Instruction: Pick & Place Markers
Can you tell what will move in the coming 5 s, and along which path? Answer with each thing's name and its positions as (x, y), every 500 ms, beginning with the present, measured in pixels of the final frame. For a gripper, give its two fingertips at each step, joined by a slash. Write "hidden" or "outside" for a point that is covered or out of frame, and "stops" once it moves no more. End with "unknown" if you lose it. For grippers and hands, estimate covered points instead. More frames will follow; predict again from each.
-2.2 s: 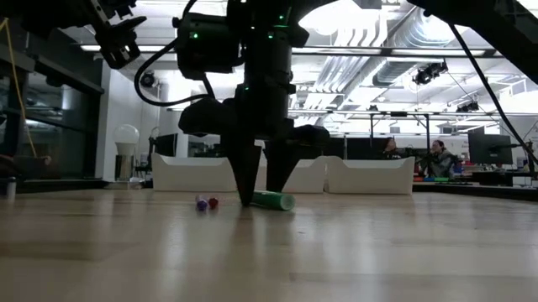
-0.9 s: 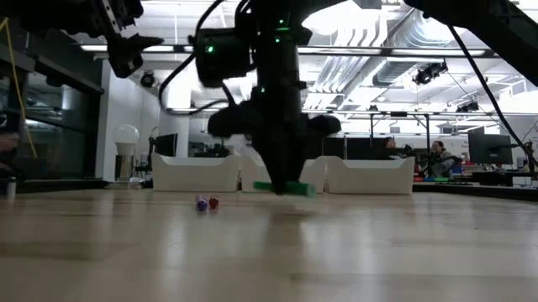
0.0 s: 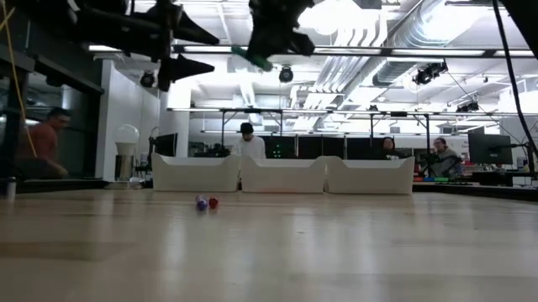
green marker: (251, 58) (240, 40) (236, 37) (239, 36) (244, 34) (246, 34) (247, 39) (237, 63) (212, 107) (197, 134) (196, 150)
robot's left gripper: (214, 67)/(218, 41) (232, 58)/(235, 33) (245, 36)/(246, 9) (246, 40)/(249, 12) (246, 38)/(249, 17) (247, 32)/(248, 27) (247, 35)/(247, 29) (240, 49)/(242, 44) (214, 106)/(217, 103) (201, 131)/(204, 130) (198, 153)/(199, 154)
robot's right gripper: (248, 59)/(252, 63) (236, 37)/(239, 42) (232, 31)/(234, 36) (237, 32)/(239, 37) (242, 29)/(244, 33) (243, 29)/(245, 33) (241, 25)/(246, 36) (275, 46)/(284, 55) (299, 64)/(308, 68) stops

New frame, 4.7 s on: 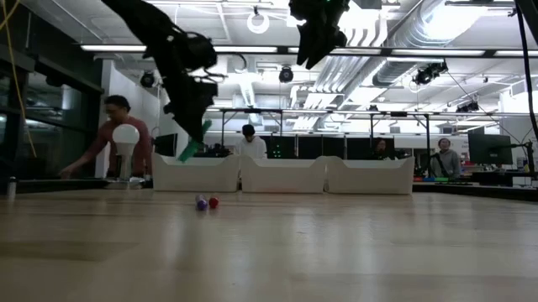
green marker: (195, 141) (196, 157) (195, 160) hidden hidden hidden hidden hidden hidden hidden hidden
robot's left gripper: (199, 140)/(201, 140) (196, 161)/(196, 162) (193, 166)/(193, 167) (188, 165)/(186, 168) (193, 142)/(197, 140) (196, 89)/(201, 82) (159, 66)/(158, 51) (126, 32)/(117, 9) (116, 23)/outside (113, 27)/(99, 1) (113, 28)/(100, 1)
robot's right gripper: (299, 64)/(307, 68) (299, 64)/(308, 69) (299, 64)/(308, 69) (299, 64)/(308, 69) (297, 62)/(307, 69) (284, 46)/(295, 57) outside/(258, 20) (176, 17)/(196, 42) (166, 104)/(185, 117) (160, 150)/(169, 155) (153, 157)/(158, 157)

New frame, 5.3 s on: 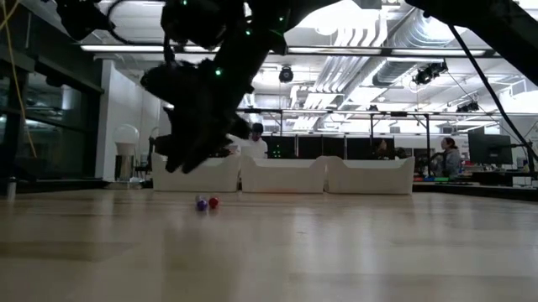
red marker: (214, 202) (214, 202) (215, 202) (226, 202) (237, 202) (244, 198) (252, 188) (259, 179) (288, 174) (335, 166) (338, 148)
robot's left gripper: (113, 28)/(101, 1) (111, 31)/(99, 6) (109, 34)/(97, 9) (104, 39)/(91, 15) (103, 40)/(90, 17) (102, 41)/(89, 17) (100, 44)/(87, 21) (100, 44)/(87, 21) (102, 45)/(91, 22) (113, 37)/(103, 14) (119, 39)/(113, 19)
robot's right gripper: (163, 160)/(176, 163) (206, 179)/(225, 183) (204, 195)/(224, 198) (220, 208)/(238, 208) (228, 214)/(241, 214) (235, 219)/(243, 219) (238, 213)/(241, 213) (249, 176)/(251, 176) (277, 176)/(278, 176) (336, 166)/(336, 166) (337, 138)/(336, 138)

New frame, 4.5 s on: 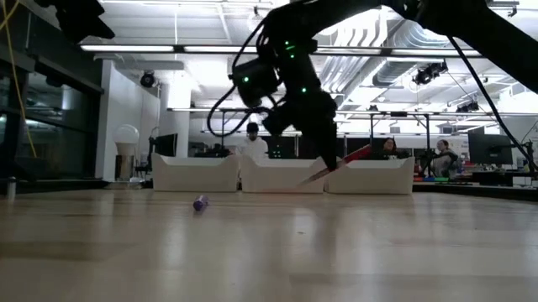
red marker: (335, 166) (338, 148) (342, 142) (348, 146) (353, 150) (356, 153) hidden hidden hidden hidden hidden
robot's left gripper: (113, 37)/(103, 14) (119, 39)/(113, 19) (122, 40)/(120, 20) (125, 41)/(126, 21) (132, 38)/(135, 19) (134, 41)/(138, 22) (134, 41)/(137, 22) (134, 40)/(137, 21) (130, 37)/(128, 14) (116, 62)/(110, 39) (112, 91)/(98, 71)
robot's right gripper: (336, 166)/(336, 166) (337, 138)/(336, 138) (350, 146)/(350, 146) (349, 150)/(348, 150) (353, 152)/(353, 152) (356, 156)/(355, 157) (356, 155)/(355, 156) (355, 154)/(357, 155) (348, 137)/(351, 138) (333, 113)/(335, 114) (314, 96)/(317, 98)

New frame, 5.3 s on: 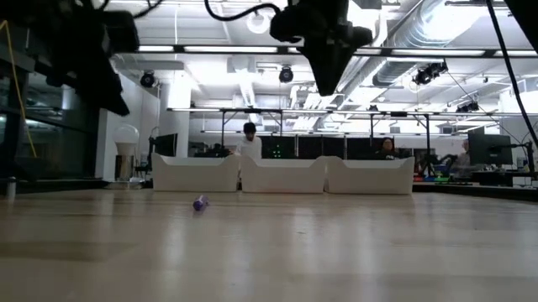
purple marker: (201, 203) (201, 203) (204, 203) (207, 202) (209, 202) (209, 201) (209, 201) (209, 201) (220, 201) (241, 190) (287, 148)
robot's left gripper: (123, 109)/(115, 87) (139, 154)/(158, 131) (171, 183)/(200, 165) (189, 199)/(222, 188) (160, 213)/(187, 209) (161, 213)/(171, 214) (161, 222)/(170, 228) (169, 223)/(176, 229) (177, 227)/(178, 227) (224, 189)/(225, 190) (277, 145)/(278, 145)
robot's right gripper: (328, 93)/(332, 93) (391, 131)/(396, 130) (432, 120)/(436, 120) (444, 134)/(448, 134) (434, 130)/(437, 131) (418, 124)/(421, 126) (411, 122)/(414, 123) stops

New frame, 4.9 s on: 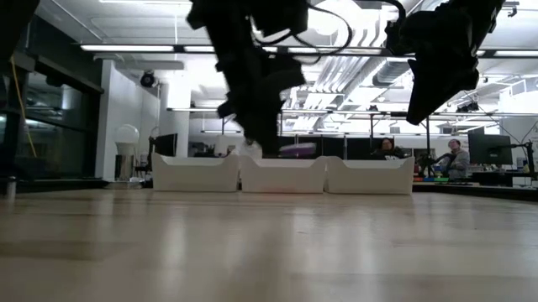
purple marker: (288, 150) (282, 141) (273, 135) (264, 140) (267, 146) (272, 149) hidden hidden hidden hidden hidden
robot's left gripper: (269, 154)/(270, 154) (279, 131)/(281, 131) (264, 137)/(265, 136) (249, 142)/(250, 141) (255, 147)/(256, 147) (260, 150)/(260, 150) (260, 150)/(261, 150) (260, 144)/(263, 145) (255, 109)/(258, 104) (282, 55)/(284, 43) (254, 81)/(254, 61)
robot's right gripper: (411, 122)/(414, 123) (413, 122)/(415, 123) (413, 122)/(415, 124) (412, 122)/(415, 124) (411, 122)/(414, 124) (411, 122)/(415, 124) (412, 122)/(415, 124) (413, 122)/(416, 124) (441, 125)/(443, 126) (464, 87)/(465, 92) (438, 29)/(438, 38)

